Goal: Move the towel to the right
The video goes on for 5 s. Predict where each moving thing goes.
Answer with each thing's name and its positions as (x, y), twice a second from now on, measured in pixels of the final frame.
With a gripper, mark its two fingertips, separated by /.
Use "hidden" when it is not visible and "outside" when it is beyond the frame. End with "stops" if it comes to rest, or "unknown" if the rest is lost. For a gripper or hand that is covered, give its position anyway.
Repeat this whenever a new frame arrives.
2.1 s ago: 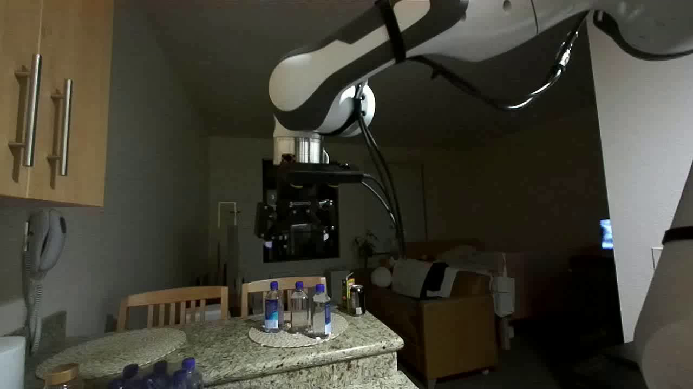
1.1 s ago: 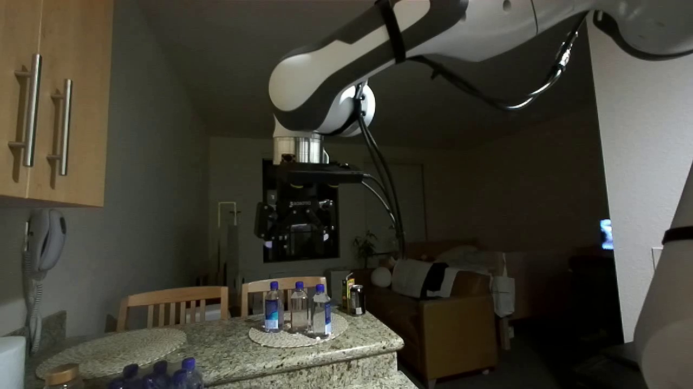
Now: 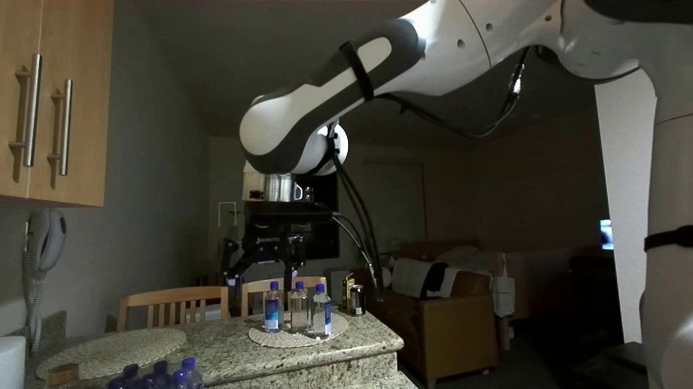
gripper: (286, 289)/(239, 297) (271, 307)/(221, 315) (257, 326)/(203, 333) (255, 345)/(203, 352) (250, 363)/(201, 371) (248, 363)/(199, 372) (246, 359)/(198, 365) (235, 367)/(188, 372) (221, 381)/(177, 385) outside outside

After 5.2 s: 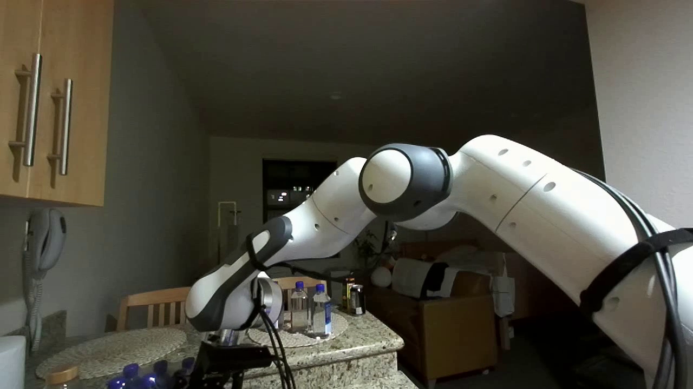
gray towel: hidden hidden hidden hidden hidden (192, 378) (197, 375) (218, 369) (238, 364) (253, 356) (275, 352)
gripper: outside outside outside outside outside (171, 387)/(167, 387) (187, 363)/(183, 363) (215, 343)/(211, 343) (246, 326)/(243, 326) (262, 304)/(259, 304) (269, 296)/(266, 296)

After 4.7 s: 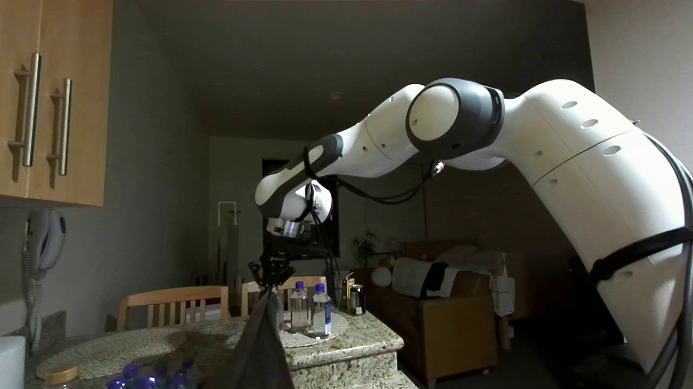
gray towel: (258, 353) (284, 351) (310, 348) (336, 346) (360, 357) (368, 361) (382, 365) (387, 369) (397, 369) (399, 364) (401, 360)
gripper: (266, 299)/(264, 299) (271, 292)/(268, 292) (292, 279)/(290, 279) (333, 287)/(330, 287) (371, 320)/(368, 321) (371, 331)/(369, 332) (391, 335)/(388, 336) (404, 342)/(401, 343) (420, 341)/(418, 342) (418, 328)/(416, 329) (416, 320)/(415, 321)

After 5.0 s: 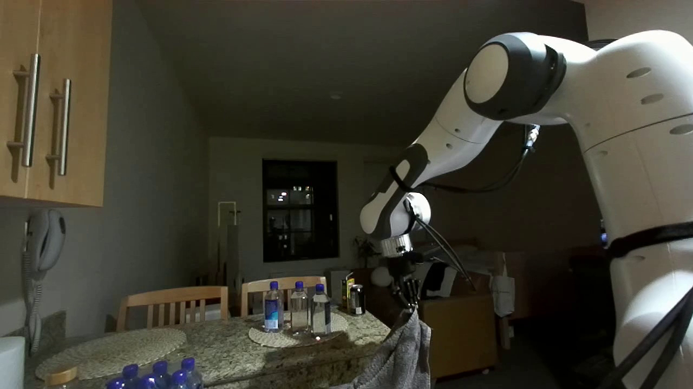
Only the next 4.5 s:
gray towel: (401, 360) (409, 368) (417, 376) (424, 384) hidden hidden hidden hidden hidden hidden
gripper: (416, 320)/(415, 321) (416, 320)/(415, 322) (425, 343)/(423, 344) (438, 370)/(434, 373) (436, 370)/(426, 381) (416, 357)/(402, 373) (388, 338)/(372, 351) (365, 336)/(342, 352) (359, 314)/(327, 331) (372, 291)/(338, 303)

